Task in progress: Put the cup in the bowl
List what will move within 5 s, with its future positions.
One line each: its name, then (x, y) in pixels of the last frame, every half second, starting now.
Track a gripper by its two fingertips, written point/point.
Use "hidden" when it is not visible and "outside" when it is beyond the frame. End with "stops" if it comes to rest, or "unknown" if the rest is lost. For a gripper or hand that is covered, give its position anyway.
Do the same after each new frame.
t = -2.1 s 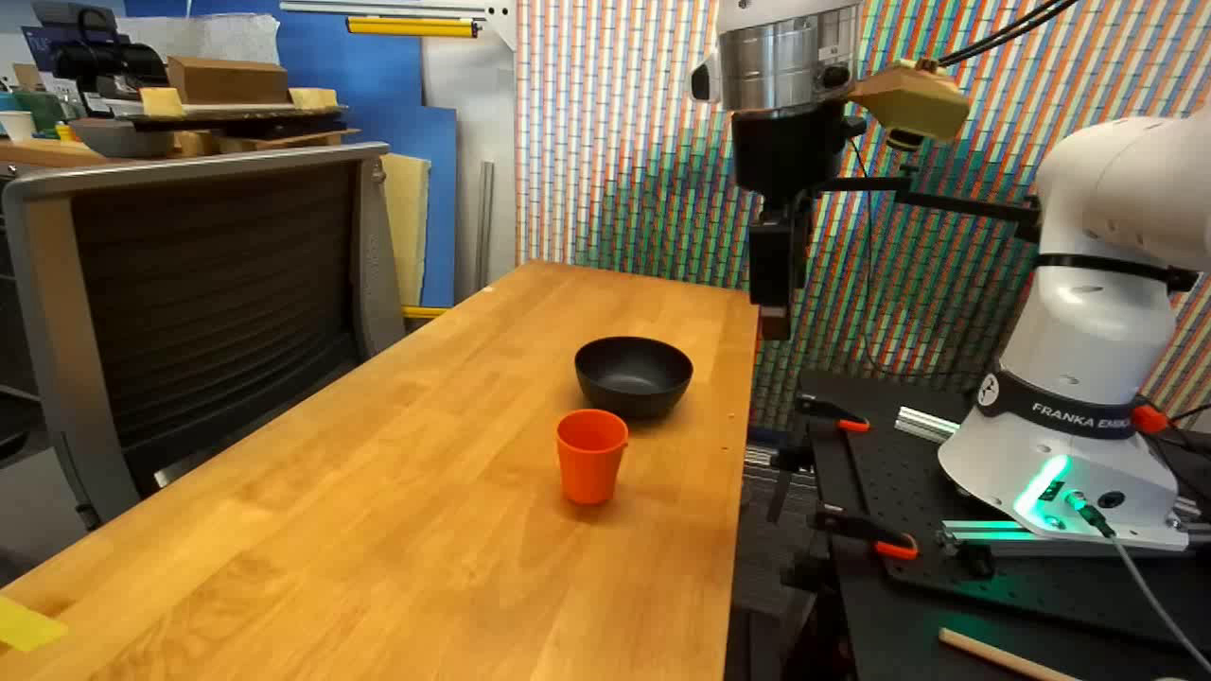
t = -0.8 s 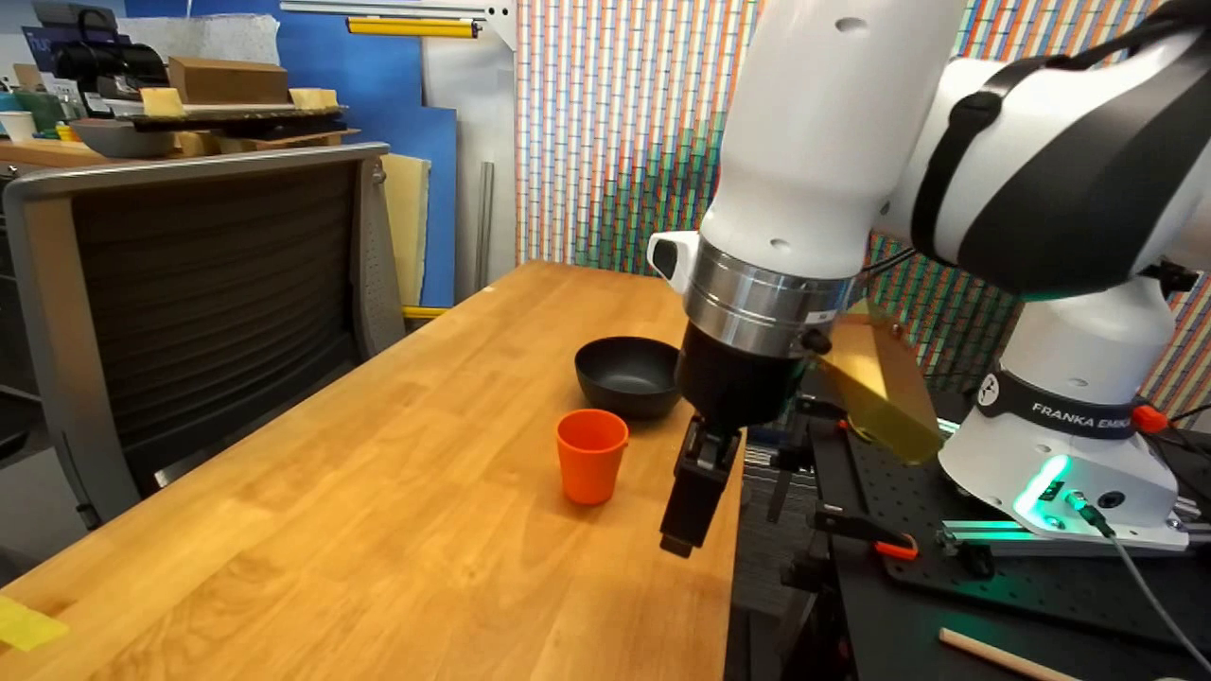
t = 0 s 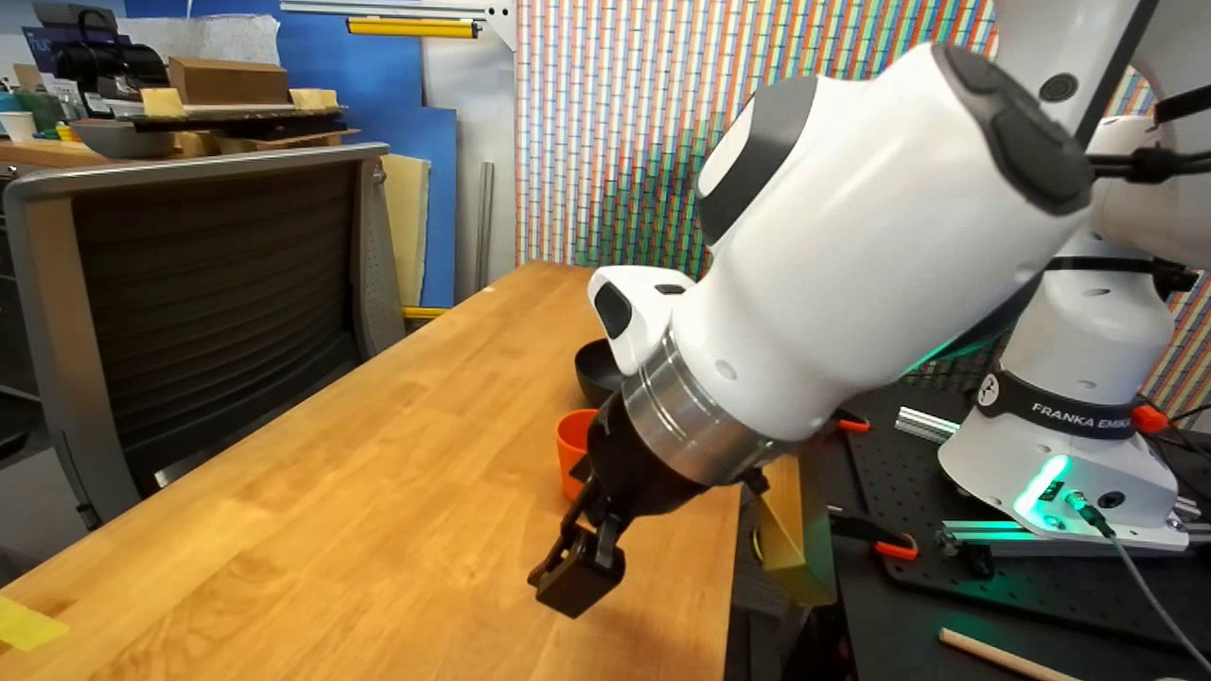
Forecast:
gripper: (576, 481)/(541, 581) (575, 503)/(537, 602) (553, 508)/(505, 634) (470, 339)/(387, 433) (494, 206)/(415, 268) (521, 185)/(449, 242) (522, 186)/(451, 243) (583, 257)/(523, 320) (645, 343)/(592, 411) (631, 424)/(575, 490) (575, 425)/(522, 486)

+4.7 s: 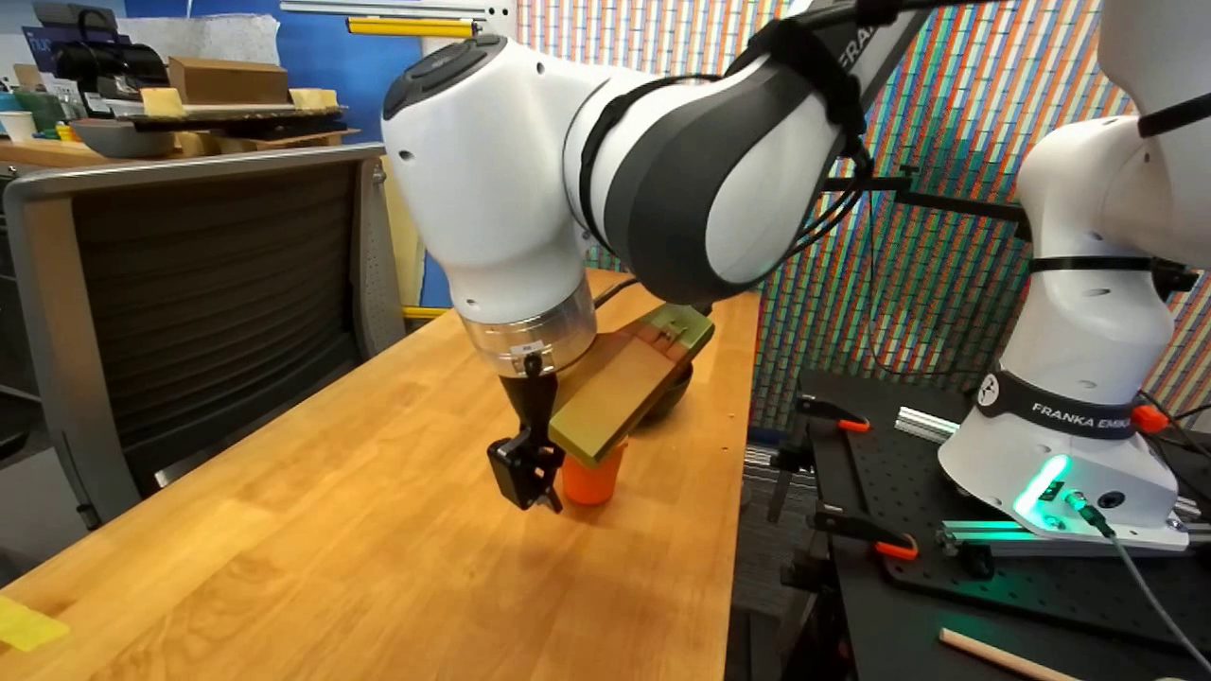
orange cup: (590, 456) (590, 456) (594, 441) (602, 401) (613, 344) (623, 288) (625, 310) (622, 344) (628, 358) (635, 364) (636, 365)
gripper: (611, 435)/(554, 500) (563, 423)/(521, 472) (570, 448)/(558, 462) (539, 386)/(534, 391) (516, 265)/(511, 269) (591, 258)/(586, 262) (611, 318)/(607, 322) (593, 353)/(588, 356) (609, 350)/(600, 356) (596, 315)/(552, 337) (524, 235)/(452, 259)

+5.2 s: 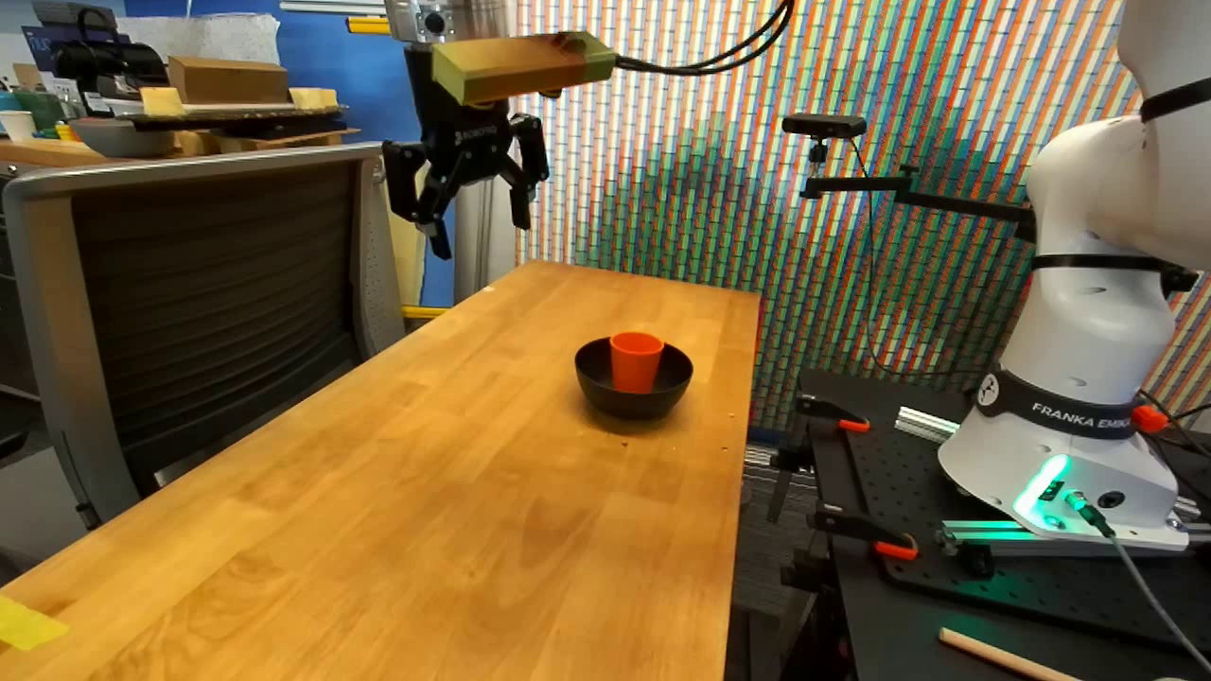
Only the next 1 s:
gripper: (519, 227)/(446, 254) (549, 127)/(493, 157) (561, 97)/(507, 125)

